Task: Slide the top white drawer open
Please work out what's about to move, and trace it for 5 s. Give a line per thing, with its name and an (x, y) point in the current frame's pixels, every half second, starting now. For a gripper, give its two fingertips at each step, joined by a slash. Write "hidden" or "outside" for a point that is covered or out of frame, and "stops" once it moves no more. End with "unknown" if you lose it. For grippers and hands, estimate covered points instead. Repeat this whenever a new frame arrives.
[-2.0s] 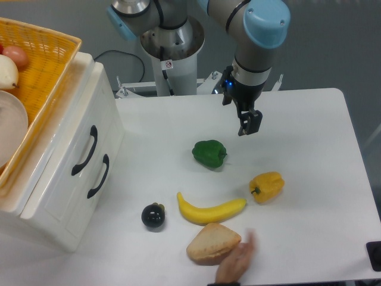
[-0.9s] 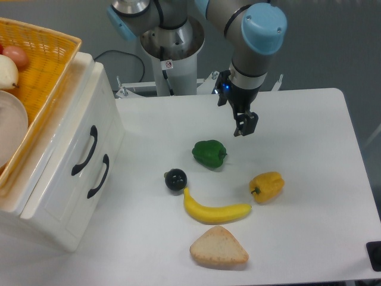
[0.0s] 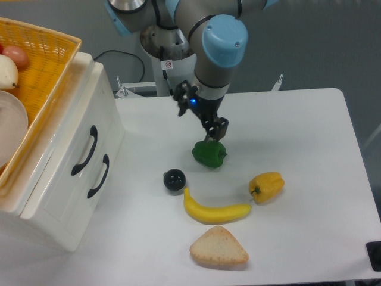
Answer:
gripper: (210, 137)/(187, 112) (178, 145)/(148, 124) (156, 151)/(121, 137) (137, 156)/(101, 144) (131, 157)/(96, 145) (129, 158)/(94, 146) (127, 158)/(92, 146) (124, 160)/(89, 147) stops

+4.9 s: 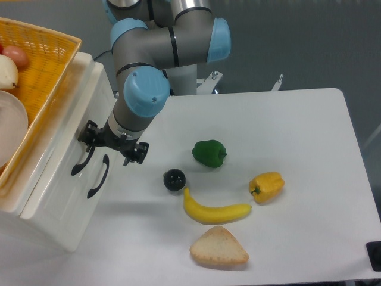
top white drawer: (36, 138) (37, 139) (41, 140) (48, 143) (57, 146) (65, 148) (72, 150) (78, 152) (84, 153) (90, 154) (96, 156)
gripper: (124, 162)/(89, 149) (125, 164)/(91, 152) (128, 166)/(94, 154) (138, 170)/(103, 158) (145, 174)/(110, 163) (155, 175)/(120, 164) (162, 178)/(127, 167) (170, 178)/(135, 168) (176, 177)/(141, 168) (181, 179)/(146, 170) (189, 180)/(154, 171)

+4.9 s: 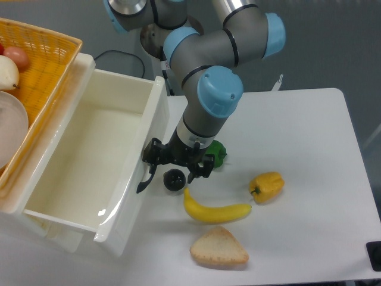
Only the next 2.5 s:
gripper: (188, 180)/(153, 171) (193, 181)/(158, 172) (186, 184)/(151, 175) (191, 183)/(156, 175) (192, 182)/(158, 174) (209, 181)/(175, 172)

